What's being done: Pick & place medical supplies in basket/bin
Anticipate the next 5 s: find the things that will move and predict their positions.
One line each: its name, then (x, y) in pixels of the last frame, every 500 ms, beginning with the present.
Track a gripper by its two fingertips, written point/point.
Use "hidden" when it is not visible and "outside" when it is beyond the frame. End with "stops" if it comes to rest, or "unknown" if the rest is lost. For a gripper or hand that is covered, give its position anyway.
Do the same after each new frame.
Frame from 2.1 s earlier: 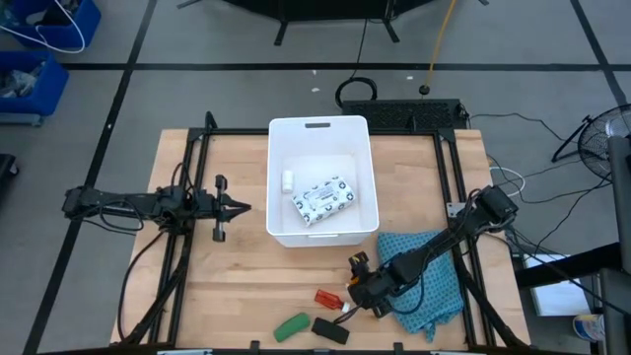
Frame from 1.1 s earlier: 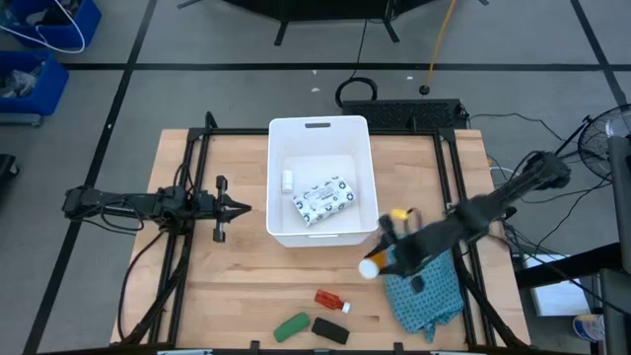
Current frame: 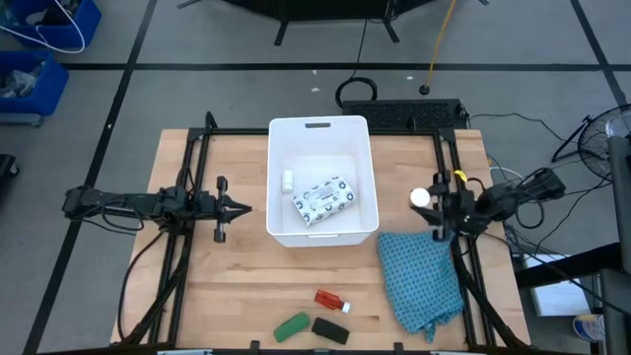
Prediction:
orange pill bottle with white cap: (419, 199) (418, 194) (392, 185) (345, 174) (325, 177) (323, 189) (320, 167) hidden hidden hidden (323, 176)
robot's right gripper: (414, 204)/(415, 192) (410, 200)/(412, 189) (402, 190)/(405, 177) (329, 171)/(330, 158) (323, 187)/(322, 178) (320, 195)/(319, 186) (315, 168)/(316, 159) (317, 175)/(317, 167) (316, 166)/(315, 157) (316, 182)/(315, 174) (320, 182)/(320, 168)

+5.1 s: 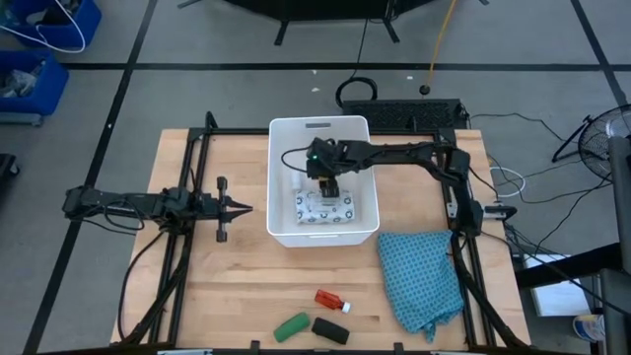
robot's left gripper: (253, 208)/(253, 210) (253, 209)/(253, 211) (253, 210)/(253, 212) (253, 210)/(253, 212) (253, 210)/(253, 212) (253, 210)/(253, 212) (252, 215)/(252, 217) (252, 244)/(252, 246) (270, 278)/(269, 280) (294, 315)/(294, 317) (302, 333)/(301, 351)
robot's right gripper: (319, 180)/(319, 165) (320, 167)/(321, 153) (358, 183)/(358, 183) (392, 199)/(392, 199) (395, 207)/(395, 207) (394, 214)/(394, 214) (394, 212)/(394, 212) (395, 213)/(395, 213) (397, 219)/(397, 219) stops

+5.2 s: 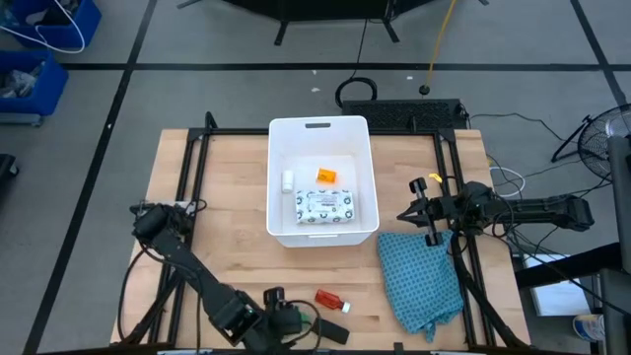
green bandage roll: (291, 326) (290, 325) (290, 324) (289, 321) (286, 317) hidden hidden (275, 282) (241, 210) (241, 192) (240, 197)
robot's left gripper: (295, 321)/(295, 344) (288, 311)/(291, 334) (288, 312)/(291, 332) (276, 302)/(281, 321) (280, 295)/(285, 315) (274, 291)/(280, 311) (273, 289)/(276, 304) (275, 280)/(275, 285) (248, 207)/(249, 212) (248, 190)/(249, 195) (248, 195)/(248, 201)

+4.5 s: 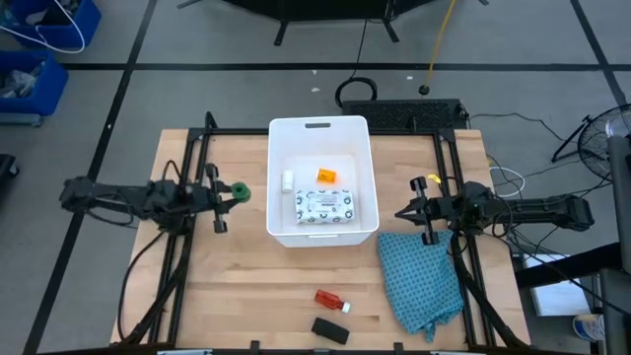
green bandage roll: (241, 192) (240, 197) (246, 174) (282, 163) (304, 165) (327, 168) (331, 180) (330, 188) stops
robot's left gripper: (248, 190)/(249, 195) (248, 195)/(248, 201) (241, 175)/(242, 181) (311, 158)/(312, 164) (334, 174)/(335, 179) (330, 166)/(331, 170) (333, 178)/(332, 183) (330, 188)/(329, 192) (328, 186)/(326, 195) (330, 169)/(327, 190) (296, 177)/(296, 179)

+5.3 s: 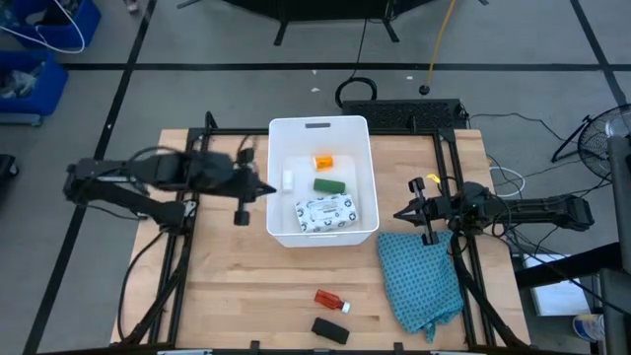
robot's left gripper: (276, 190)/(276, 190) (260, 200)/(260, 200) (259, 206)/(259, 206) (259, 213)/(259, 214) stops
robot's right gripper: (394, 217)/(394, 217) (394, 217)/(394, 217) (394, 216)/(394, 216) (396, 215)/(396, 215) (406, 210)/(406, 210) (369, 230)/(369, 230) (354, 270)/(354, 270) (339, 292)/(339, 292) (344, 313)/(345, 299) (344, 317)/(345, 302) (339, 313)/(340, 299)

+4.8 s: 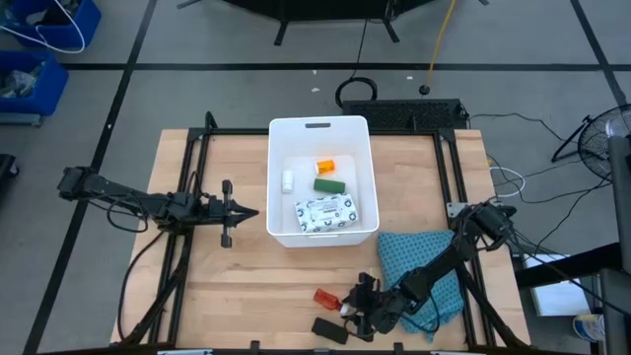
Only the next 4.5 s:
red bottle with white cap: (330, 301) (330, 302) (330, 303) (341, 296) (374, 255) (397, 216) (403, 197) (392, 186) (344, 155) (315, 158)
robot's right gripper: (341, 317)/(342, 302) (339, 312)/(340, 299) (340, 309)/(340, 301) (349, 303)/(347, 294) (385, 257)/(383, 247) (411, 216)/(410, 207) (411, 214)/(410, 205) (407, 200)/(407, 192) (356, 164)/(359, 156) (322, 158)/(324, 151)

